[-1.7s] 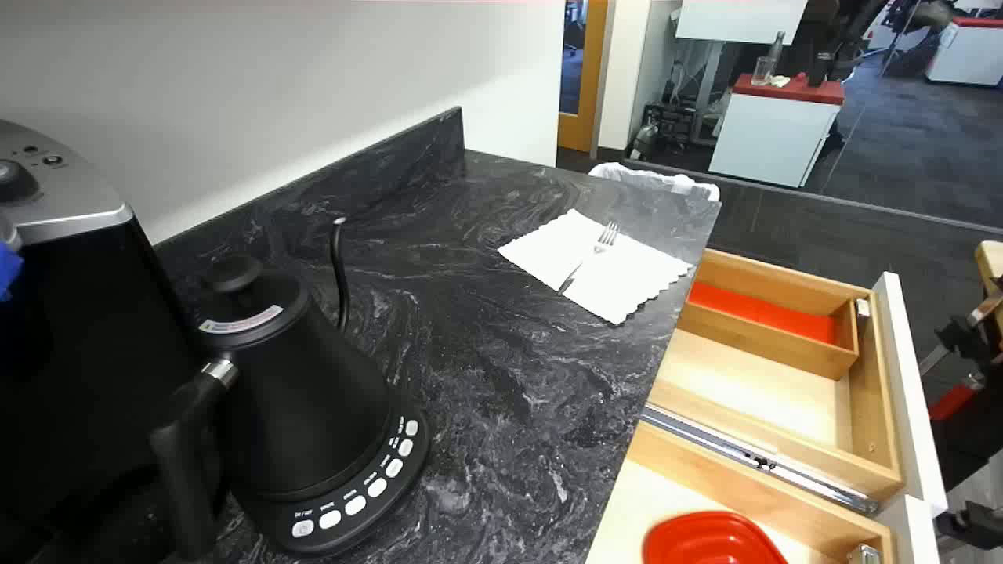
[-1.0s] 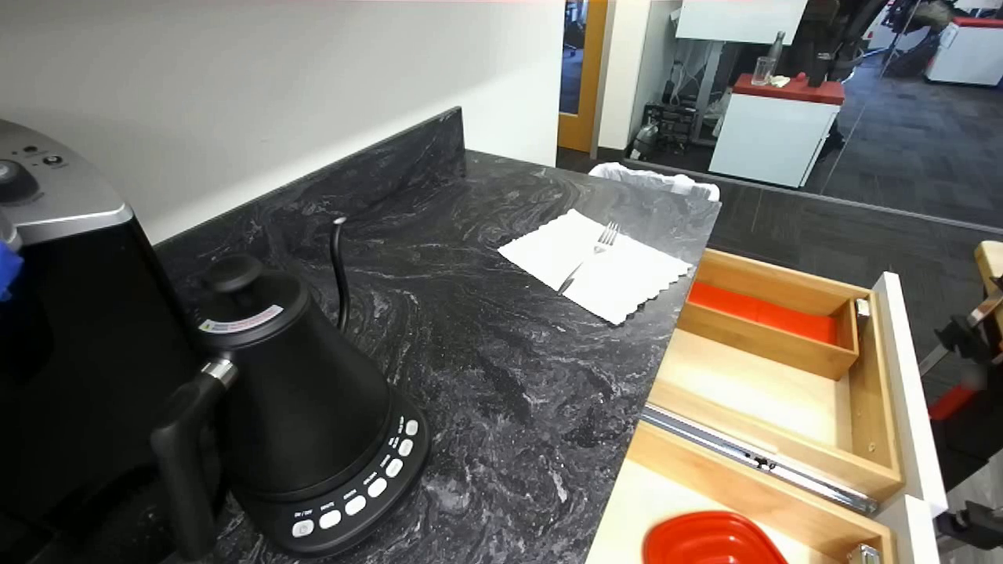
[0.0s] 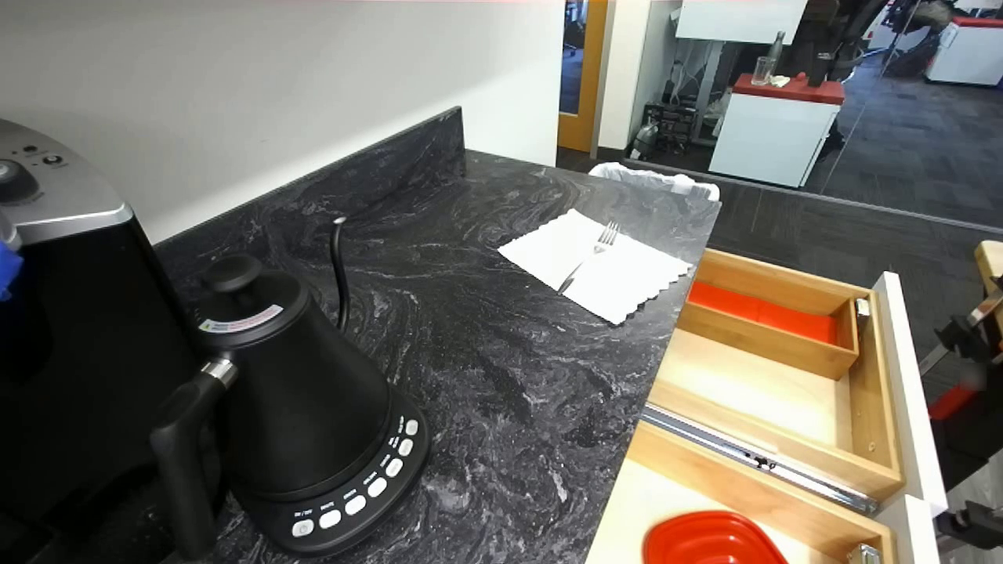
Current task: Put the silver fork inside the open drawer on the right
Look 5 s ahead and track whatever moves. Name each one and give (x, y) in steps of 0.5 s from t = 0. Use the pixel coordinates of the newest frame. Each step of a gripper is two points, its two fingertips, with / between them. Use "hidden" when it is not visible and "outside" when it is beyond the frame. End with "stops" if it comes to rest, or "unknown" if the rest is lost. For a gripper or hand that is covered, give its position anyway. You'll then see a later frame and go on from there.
gripper: outside (886, 99)/(864, 145) (794, 142)/(753, 178) (737, 156)/(677, 181) (716, 172)/(648, 189) (714, 173)/(646, 190) (686, 197)/(619, 206) (642, 222)/(581, 218) (630, 225)/(577, 212) (628, 241)/(580, 226) (618, 248)/(574, 232)

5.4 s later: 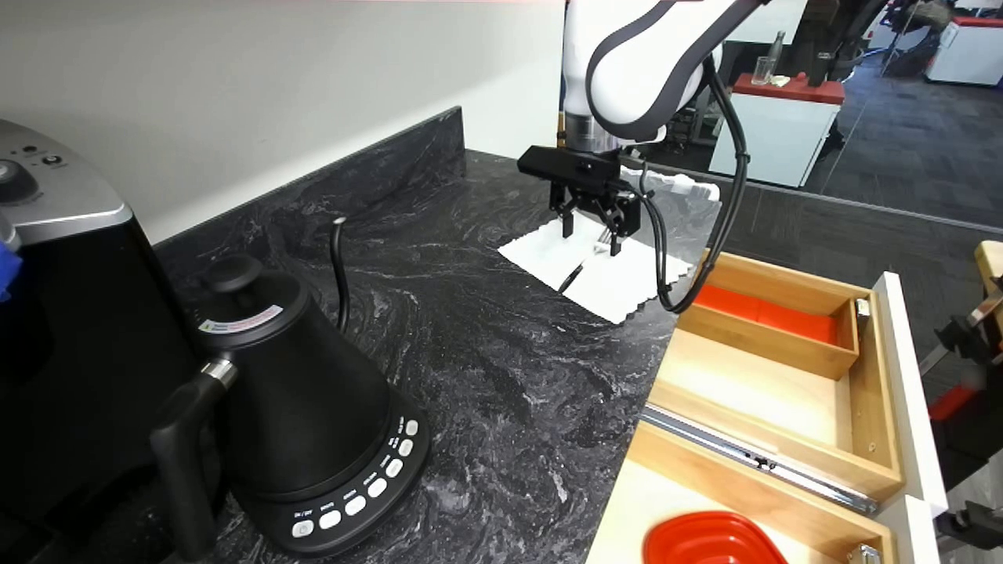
silver fork: (588, 258) (588, 258) (588, 258) (587, 255) (584, 237) (582, 219) (584, 199) (603, 176) (643, 160) (682, 143) (716, 131)
gripper: (613, 253)/(570, 237) (610, 254)/(566, 237) (608, 253)/(564, 237) (604, 257)/(575, 246) (592, 253)/(585, 251) (589, 246)/(586, 245) (589, 197)/(586, 196) (608, 178)/(606, 178) (639, 159)/(636, 159) (691, 135)/(688, 134) (726, 129)/(723, 129)

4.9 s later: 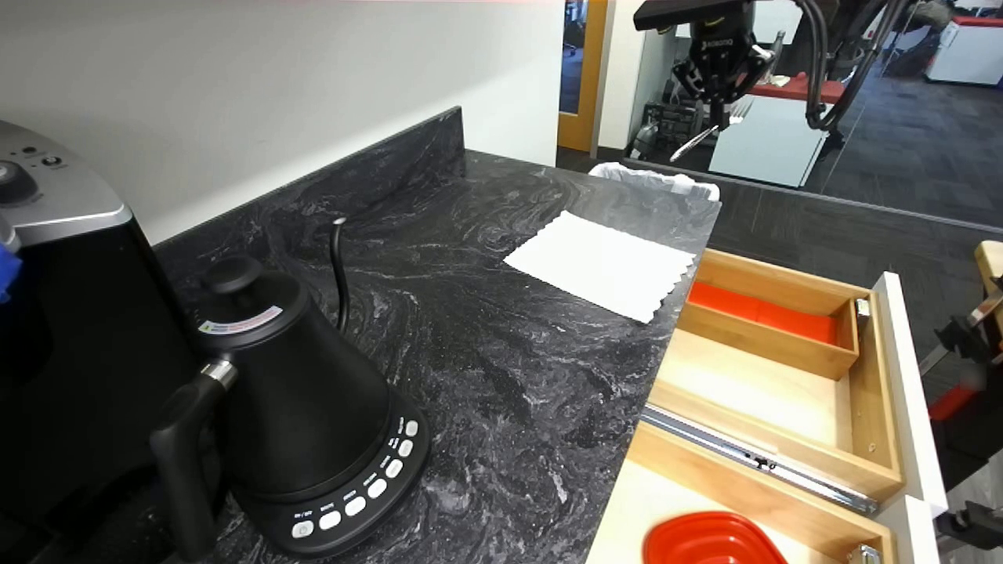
silver fork: (712, 132) (730, 126) (747, 121) (756, 137) (781, 165) (797, 192) (799, 208) (795, 208) stops
gripper: (721, 129)/(717, 129) (737, 124)/(733, 124) (750, 111)/(746, 112) (748, 140)/(745, 141) (766, 170)/(762, 171) (778, 195)/(776, 197) (775, 219)/(773, 221) (764, 219)/(761, 220) stops

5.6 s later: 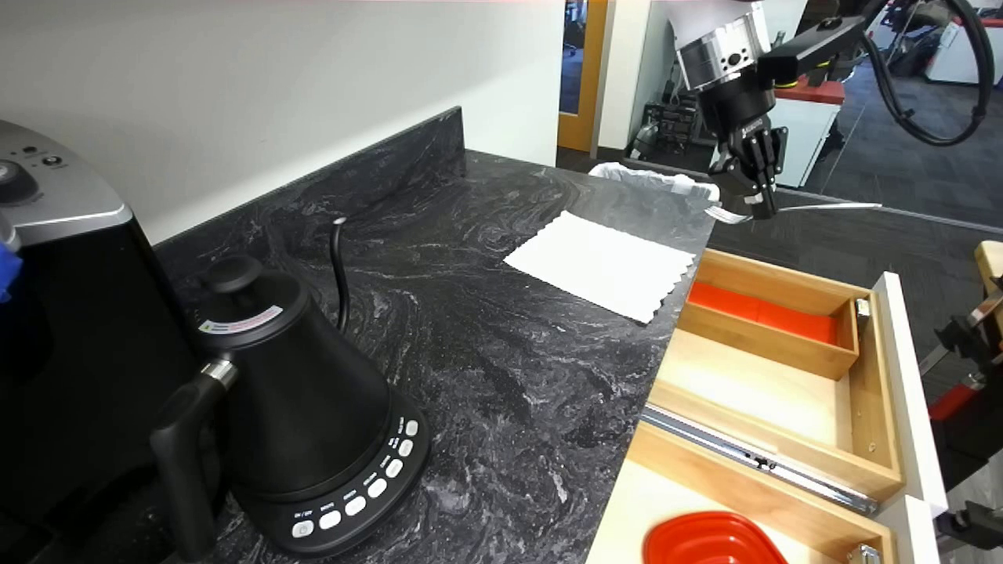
silver fork: (790, 210) (809, 217) (818, 211) (825, 195) (848, 177) (874, 163) (869, 181) (852, 200) (838, 208) (833, 208) (791, 279)
gripper: (766, 216)/(764, 218) (785, 227)/(783, 229) (797, 222)/(795, 224) (802, 209)/(802, 210) (818, 186)/(818, 187) (853, 177)/(854, 178) (867, 190)/(867, 191) (827, 212)/(827, 213) (813, 217)/(813, 218) stops

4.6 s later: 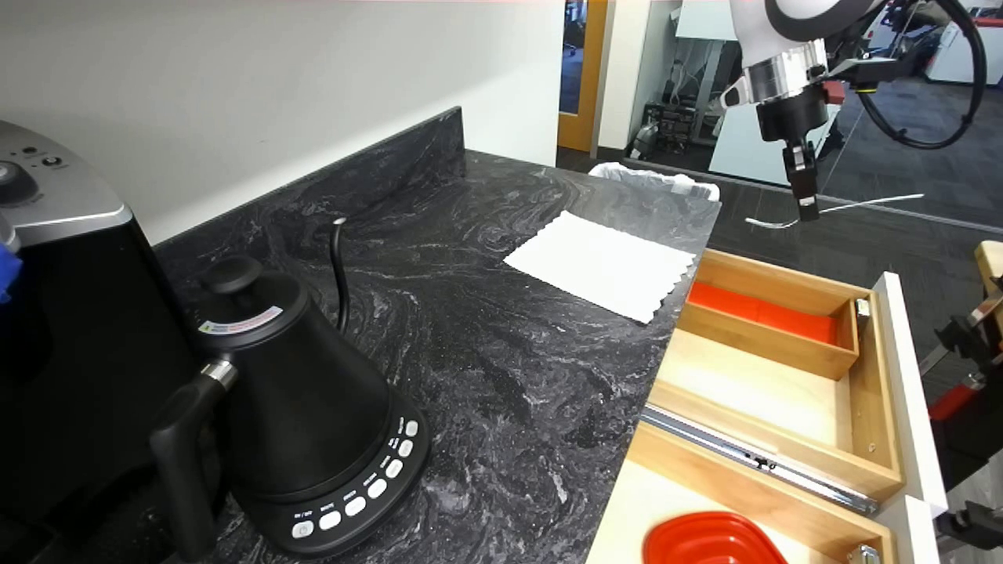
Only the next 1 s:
silver fork: (832, 208) (781, 296) (770, 316)

